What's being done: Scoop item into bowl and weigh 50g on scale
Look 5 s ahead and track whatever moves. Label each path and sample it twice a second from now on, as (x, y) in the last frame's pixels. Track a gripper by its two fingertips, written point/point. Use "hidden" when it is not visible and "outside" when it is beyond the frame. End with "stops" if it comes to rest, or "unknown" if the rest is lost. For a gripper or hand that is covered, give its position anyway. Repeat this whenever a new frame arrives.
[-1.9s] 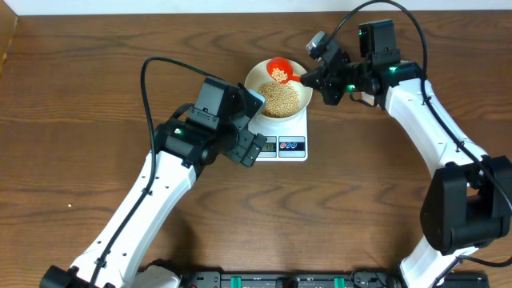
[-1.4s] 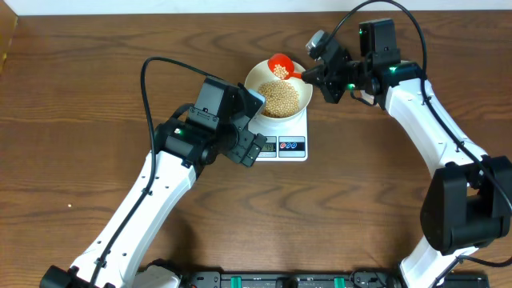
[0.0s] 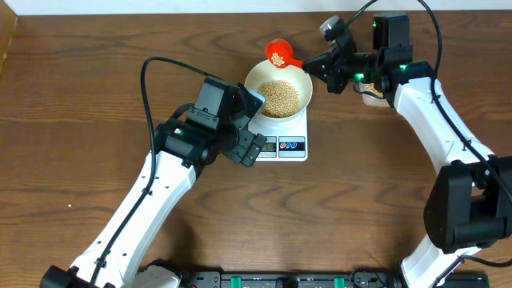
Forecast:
red plastic scoop: (286, 56) (325, 52) (363, 48) (393, 57) (409, 68) (403, 63) (354, 40) (307, 38) (281, 71) (283, 81) (288, 82)
robot's right gripper: (305, 65)/(305, 65) (322, 45)/(322, 45) (383, 39)/(383, 39) (406, 74)/(406, 74) (418, 76)/(418, 76) (409, 79)/(409, 79) (374, 53)/(374, 53) (303, 54)/(303, 54) (295, 79)/(295, 79) (295, 90)/(295, 90) (300, 88)/(300, 88)

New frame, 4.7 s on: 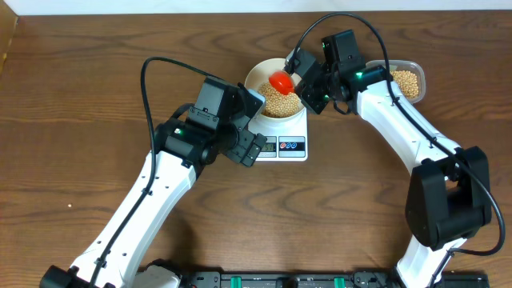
red plastic scoop: (286, 84) (290, 81) (282, 90) (280, 90) (283, 85) (289, 76) (298, 66) (306, 56) (377, 39) (416, 77) (410, 70)
robot's right gripper: (297, 91)/(297, 91) (300, 89)/(300, 89) (293, 96)/(293, 96) (290, 97)/(290, 97) (296, 91)/(296, 91) (298, 81)/(298, 81) (297, 81)/(297, 81) (329, 65)/(329, 65) (397, 54)/(397, 54) (426, 86)/(426, 86) (419, 83)/(419, 83)

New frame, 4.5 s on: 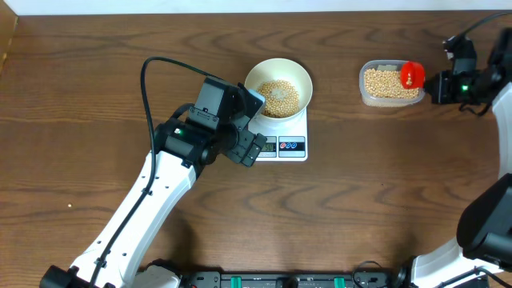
red plastic scoop: (416, 77) (410, 70) (399, 71) (407, 80) (408, 82) (402, 87) (402, 90) stops
robot's right gripper: (426, 86)/(426, 86) (419, 83)/(419, 83) (405, 80)/(405, 80) (412, 88)/(414, 89) (410, 75)/(416, 84) (400, 84)/(406, 96) (408, 90)/(418, 110) (410, 95)/(428, 124) (442, 80)/(474, 99) (453, 94)/(504, 99) (452, 99)/(504, 105)

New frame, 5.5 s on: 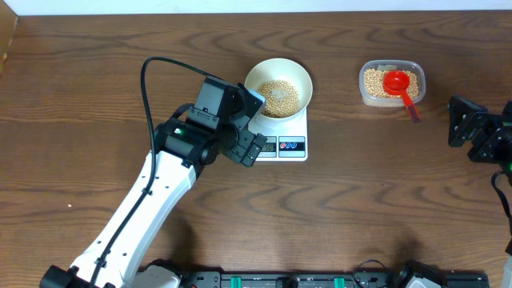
robot's left gripper: (230, 120)/(261, 143) (230, 120)/(261, 143) (230, 120)/(261, 143) (230, 120)/(261, 143) (230, 120)/(261, 143) (230, 120)/(261, 143) (230, 120)/(261, 143) (230, 120)/(261, 143) (230, 121)/(260, 144) (223, 115)/(256, 139) (149, 101)/(196, 114)
robot's right gripper: (452, 100)/(504, 106) (437, 112)/(492, 117) (410, 140)/(464, 142) (401, 160)/(451, 162) (390, 155)/(437, 155) (385, 160)/(430, 160) stops

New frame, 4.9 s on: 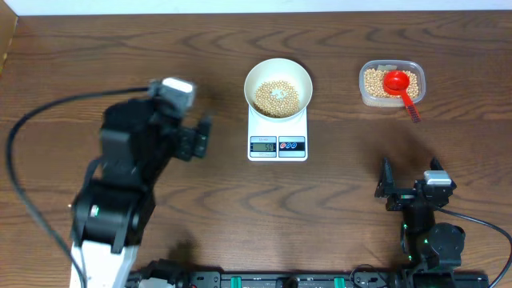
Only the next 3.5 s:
robot's left gripper: (162, 97)/(206, 113) (137, 133)/(182, 139) (128, 155)/(172, 154) (131, 164)/(173, 162) stops

